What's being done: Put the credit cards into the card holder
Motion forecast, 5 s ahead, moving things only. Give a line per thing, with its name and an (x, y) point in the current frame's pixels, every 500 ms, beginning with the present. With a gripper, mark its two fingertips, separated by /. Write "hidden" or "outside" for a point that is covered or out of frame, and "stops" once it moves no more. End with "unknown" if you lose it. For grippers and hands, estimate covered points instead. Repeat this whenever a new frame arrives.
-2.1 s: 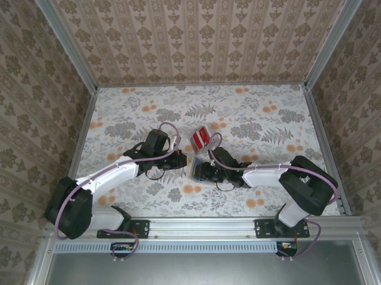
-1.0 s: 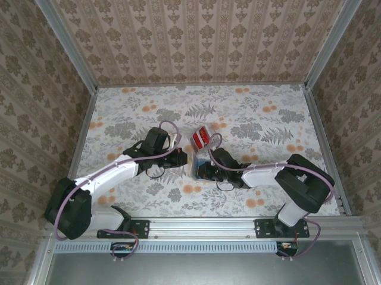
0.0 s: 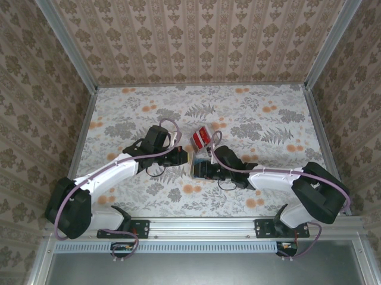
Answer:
robot's left gripper: (188, 159)/(188, 159) (188, 159)/(188, 159) (188, 159)/(188, 159) (188, 159)/(188, 159) (184, 160)/(184, 160) (169, 163)/(177, 162) (164, 149)/(172, 148) (178, 143)/(185, 142) (187, 147)/(193, 145) (193, 146)/(198, 144) (193, 146)/(199, 145)
robot's right gripper: (193, 170)/(199, 171) (191, 170)/(197, 171) (192, 171)/(199, 172) (195, 172)/(201, 172) (206, 174)/(213, 175) (222, 166)/(229, 168) (210, 137)/(218, 138) (206, 132)/(214, 132) (203, 132)/(212, 131) stops

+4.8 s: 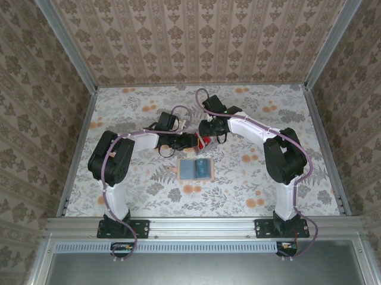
gold credit card with black stripe: hidden hidden (206, 132) (209, 131) (214, 130) (213, 141) (214, 158) (211, 171) (205, 178) (203, 174) (203, 171)
robot's left gripper: (193, 146)/(198, 145) (193, 146)/(199, 145) (193, 146)/(199, 145) (193, 146)/(199, 145) (194, 146)/(199, 145) (193, 139)/(199, 138) (182, 144)/(188, 143) (170, 156)/(176, 156) (168, 166)/(174, 166) stops
robot's right gripper: (203, 133)/(211, 132) (203, 132)/(210, 132) (206, 131)/(210, 131) (209, 130)/(211, 129) (214, 126)/(215, 126) (213, 134)/(215, 134) (216, 154)/(218, 155) (212, 173)/(214, 173) (206, 175)/(208, 175) (204, 172)/(205, 172) (204, 166)/(205, 167)

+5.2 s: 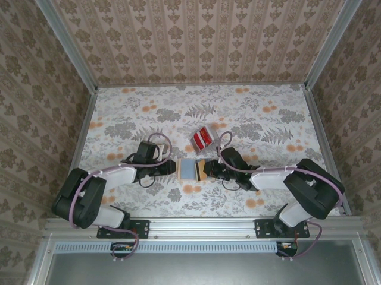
robot's left gripper: (170, 168)/(175, 167) (171, 168)/(176, 167) (173, 166)/(177, 166) (176, 166)/(180, 166) (177, 168)/(180, 167) (178, 168)/(180, 168) (179, 168)/(181, 167) (182, 167)/(184, 167) stops
robot's right gripper: (203, 167)/(204, 168) (202, 166)/(203, 167) (200, 165)/(201, 166) (200, 165)/(201, 166) (200, 164)/(201, 165) (200, 164)/(201, 164) (199, 164)/(200, 165) (199, 165)/(200, 165) (198, 165)/(200, 165) (195, 166)/(197, 165) (195, 169)/(201, 168)

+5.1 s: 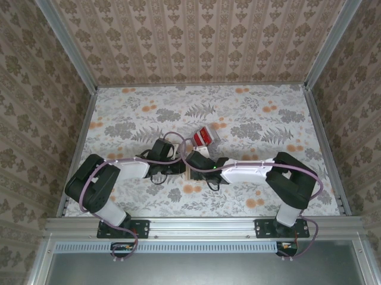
beige card holder with blue sleeves: (201, 170) (201, 170) (201, 170) (200, 169) (197, 173) (193, 177) (190, 179) (190, 180) (190, 178) (190, 174) (190, 173)
blue credit card: hidden (208, 169) (208, 169) (206, 168) (202, 169) (194, 171) (189, 172) (188, 173) (186, 173) (184, 170) (184, 169)
gold credit card with black stripe: (195, 170) (195, 170) (195, 170) (193, 171) (192, 178) (191, 183) (192, 185) (192, 187) (195, 183) (197, 177) (198, 176)
robot's left gripper: (185, 168)/(185, 168) (181, 163)/(183, 163) (187, 153)/(189, 153) (189, 157)/(191, 157) (184, 169)/(185, 169) (180, 180)/(182, 180) (177, 184)/(180, 184) (178, 187)/(180, 188) (184, 189)/(186, 189) (189, 184)/(192, 184) (182, 172)/(186, 172)
robot's right gripper: (195, 169)/(202, 168) (211, 167)/(219, 167) (218, 175)/(224, 175) (215, 175)/(221, 176) (214, 172)/(219, 173) (202, 163)/(208, 164) (197, 163)/(203, 163) (203, 171)/(208, 171) (188, 164)/(193, 164) (189, 159)/(194, 159) (197, 145)/(202, 145)

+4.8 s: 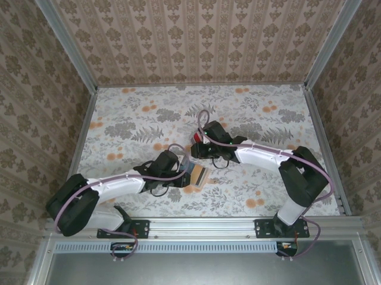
robot's left gripper: (186, 179)/(189, 180) (182, 159)/(186, 159) (182, 145)/(187, 144) (185, 138)/(189, 138) (185, 140)/(189, 140) (187, 142)/(191, 141) (189, 142)/(193, 141) stops
robot's right gripper: (193, 152)/(198, 152) (207, 139)/(213, 139) (221, 127)/(227, 128) (224, 125)/(231, 126) (213, 127)/(220, 127) (208, 129)/(215, 130) stops

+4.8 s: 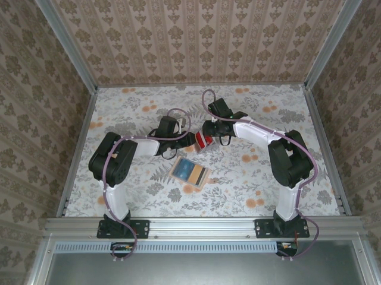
robot's right gripper: (205, 131)/(212, 131) (206, 129)/(211, 129) (206, 129)/(211, 129) (208, 130)/(213, 130) (208, 130)/(213, 130) (210, 130)/(212, 130) (207, 129)/(209, 129) (199, 137)/(201, 137) (201, 134)/(206, 134) (202, 139)/(207, 139) (202, 139)/(207, 138)

